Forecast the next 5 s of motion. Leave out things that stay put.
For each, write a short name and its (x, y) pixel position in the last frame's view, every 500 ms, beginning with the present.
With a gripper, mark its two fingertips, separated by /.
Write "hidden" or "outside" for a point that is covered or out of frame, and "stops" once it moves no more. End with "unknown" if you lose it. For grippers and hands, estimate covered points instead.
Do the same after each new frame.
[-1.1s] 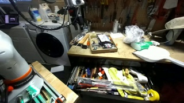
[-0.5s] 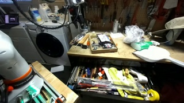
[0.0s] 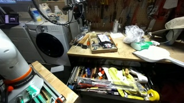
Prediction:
small clear bottle with cream cap: (94, 35) (94, 35) (94, 35) (94, 35) (94, 35) (94, 35) (94, 35) (94, 34) (94, 32) (94, 30) (94, 34)
gripper: (85, 24)/(80, 24) (89, 25)/(84, 23) (92, 26)/(87, 24) (93, 26)/(89, 24) (94, 30)/(90, 28) (95, 31)/(91, 29) (95, 32)/(92, 31) (95, 33)/(93, 32) (96, 32)/(94, 31) (95, 32)/(94, 31) (96, 35)/(94, 34)

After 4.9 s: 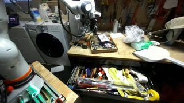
small clear bottle with cream cap: (94, 33) (95, 36) (96, 37) (98, 37) (99, 37) stops
gripper: (96, 35)/(94, 34) (97, 36)/(96, 35) (98, 38)/(96, 37) (100, 38)/(98, 37) (102, 38)/(101, 36) (102, 38)/(100, 36) (101, 37)/(97, 35) (95, 37)/(90, 34) (91, 40)/(85, 37) (90, 41)/(83, 38) (87, 43)/(82, 41)

